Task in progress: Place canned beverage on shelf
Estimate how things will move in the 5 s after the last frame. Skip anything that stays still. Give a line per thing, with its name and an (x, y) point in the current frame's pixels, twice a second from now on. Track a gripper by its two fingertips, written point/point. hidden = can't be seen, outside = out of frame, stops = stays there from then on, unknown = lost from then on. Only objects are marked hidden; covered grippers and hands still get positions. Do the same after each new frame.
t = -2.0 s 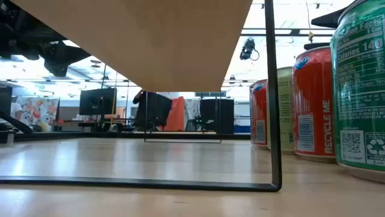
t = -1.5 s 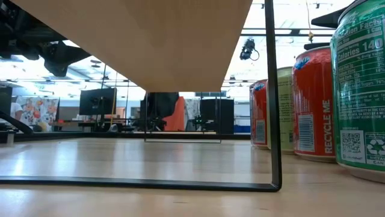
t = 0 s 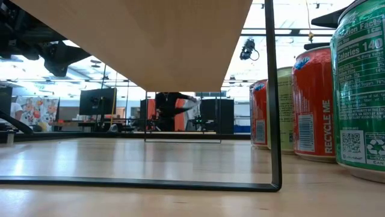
left gripper: (93, 54)/(81, 36) (91, 50)/(80, 32) (95, 55)/(84, 34) (97, 58)/(87, 36) outside outside outside (254, 68)/(266, 59) (259, 80)/(272, 72) (259, 88)/(274, 82) (256, 89)/(272, 86)
right gripper: (304, 46)/(311, 22) (304, 46)/(311, 22) (304, 45)/(311, 19) (304, 42)/(310, 16) (304, 39)/(309, 25) (305, 43)/(307, 41) (307, 52)/(309, 50) (313, 57)/(315, 55) stops

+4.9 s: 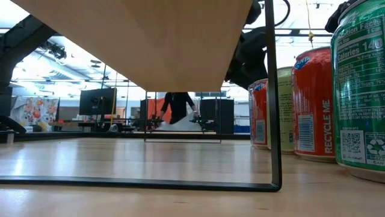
blue soda can: (263, 115) (265, 103) (263, 69) hidden hidden hidden hidden hidden hidden hidden hidden
left gripper: (257, 93)/(273, 89) (255, 80)/(271, 77) (248, 47)/(264, 42) outside outside outside outside outside outside outside outside
right gripper: (313, 57)/(315, 55) (313, 56)/(315, 54) (313, 49)/(315, 47) stops

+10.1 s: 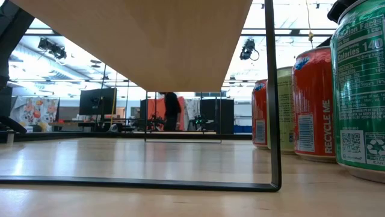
right gripper: (312, 51)/(314, 48) (309, 49)/(310, 46) (307, 47)/(309, 45) (306, 46)/(307, 43) stops

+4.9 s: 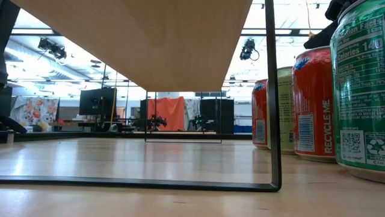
right gripper: (303, 46)/(304, 44) (303, 44)/(304, 42) (292, 55)/(302, 36) (292, 54)/(302, 34) (292, 52)/(303, 32) (292, 52)/(303, 32) (292, 52)/(303, 31) (292, 52)/(305, 31) (292, 51)/(305, 28) (291, 48)/(305, 24) (290, 48)/(303, 24)

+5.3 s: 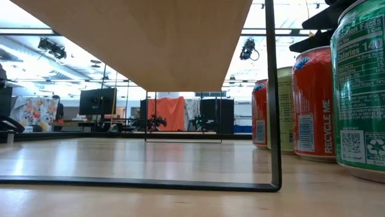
right gripper: (289, 48)/(302, 25) (289, 48)/(302, 25) (289, 48)/(302, 25) (287, 51)/(298, 30) (279, 58)/(290, 40) (271, 64)/(279, 51) (260, 69)/(263, 67) (250, 73)/(253, 74) (250, 74)/(254, 74) (258, 78)/(266, 72) (264, 80)/(274, 71)

